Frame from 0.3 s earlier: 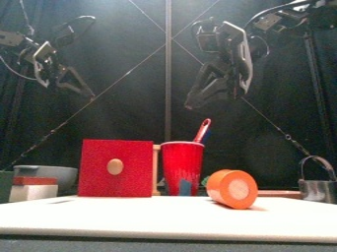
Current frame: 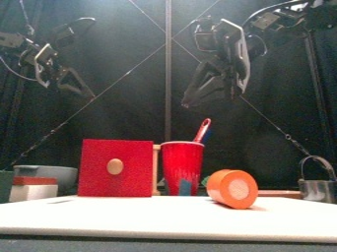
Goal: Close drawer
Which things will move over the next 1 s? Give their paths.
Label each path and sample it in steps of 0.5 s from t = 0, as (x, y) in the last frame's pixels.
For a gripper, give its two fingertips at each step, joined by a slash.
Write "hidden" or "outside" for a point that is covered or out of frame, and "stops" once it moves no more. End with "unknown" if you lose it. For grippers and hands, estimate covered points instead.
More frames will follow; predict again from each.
left gripper: (94, 98)/(95, 96) (122, 118)/(125, 117) (132, 151)/(138, 149)
right gripper: (186, 107)/(183, 105) (133, 144)/(129, 140) (110, 176)/(105, 173)

